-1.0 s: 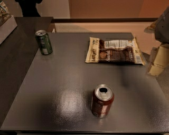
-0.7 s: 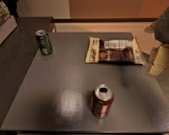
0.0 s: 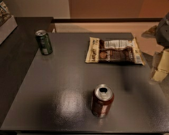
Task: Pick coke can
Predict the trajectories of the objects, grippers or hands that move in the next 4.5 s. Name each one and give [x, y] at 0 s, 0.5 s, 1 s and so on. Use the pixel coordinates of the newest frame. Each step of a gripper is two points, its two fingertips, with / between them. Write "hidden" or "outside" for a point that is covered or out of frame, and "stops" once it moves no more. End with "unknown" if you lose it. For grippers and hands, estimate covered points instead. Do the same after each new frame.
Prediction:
red coke can: [102, 101] [102, 101] [102, 101] [102, 101] [102, 101] [102, 101] [102, 100] [101, 96] [100, 86] [103, 65]
robot gripper: [142, 36]/[152, 83] [131, 46]/[143, 97] [120, 56]/[133, 110] [111, 64]/[124, 120] [104, 69]/[116, 123] [98, 75]/[108, 126] [94, 81]/[100, 118] [92, 82]/[94, 106] [91, 73]/[92, 95] [94, 49]/[94, 73]

